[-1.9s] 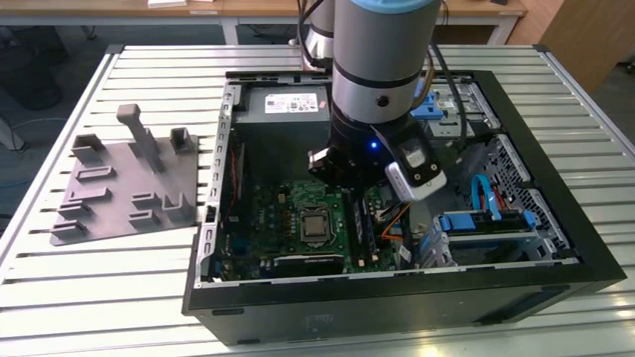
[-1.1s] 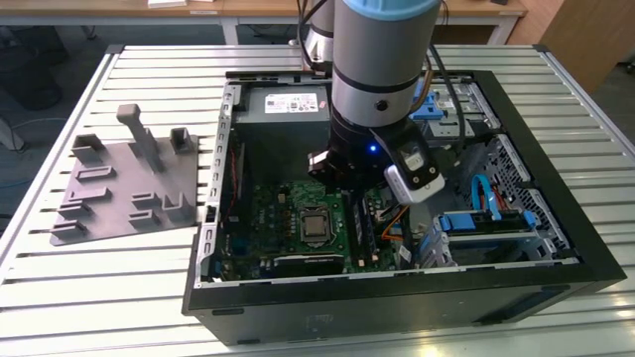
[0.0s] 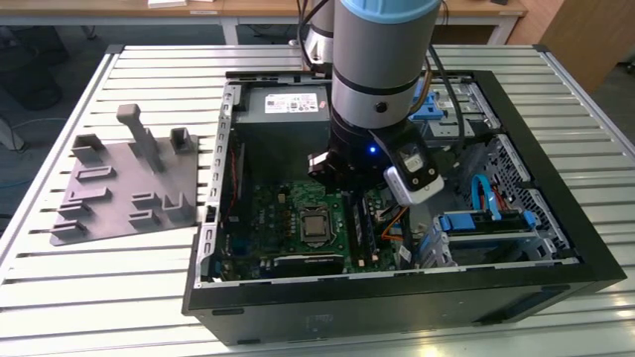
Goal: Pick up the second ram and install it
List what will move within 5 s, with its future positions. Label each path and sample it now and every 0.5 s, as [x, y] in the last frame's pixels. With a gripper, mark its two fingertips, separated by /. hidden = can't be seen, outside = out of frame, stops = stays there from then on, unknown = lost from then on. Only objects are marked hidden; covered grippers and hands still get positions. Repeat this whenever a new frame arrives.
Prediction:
gripper: [357, 203]/[354, 203] [356, 203]/[354, 203] [356, 203]/[353, 203] [356, 204]/[353, 204] [356, 204]/[353, 204] [356, 205]/[353, 205] [355, 208]/[353, 208] [355, 210]/[352, 210] [354, 212]/[351, 213] stops

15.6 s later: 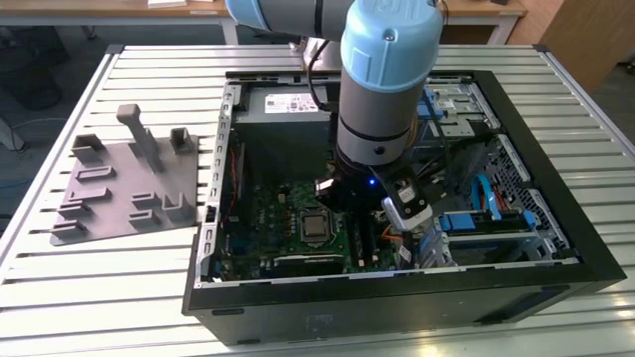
gripper: [359, 220]/[354, 221] [361, 216]/[354, 216] [363, 208]/[356, 208] [361, 202]/[360, 202] [361, 202]/[360, 202] [361, 202]/[360, 202] [361, 202]/[361, 202] [359, 201]/[359, 201] [357, 196]/[357, 196] [353, 193]/[353, 193] [351, 192]/[351, 192]

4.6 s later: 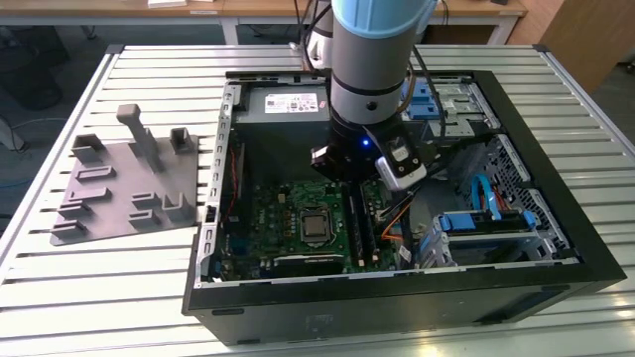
gripper: [352, 193]/[352, 193] [351, 192]/[351, 192] [351, 193]/[350, 193] [351, 192]/[351, 192] [351, 189]/[351, 189] [353, 198]/[353, 198] [354, 209]/[354, 209] [356, 221]/[356, 221] [358, 231]/[358, 231] [359, 241]/[359, 241] [359, 246]/[359, 246]

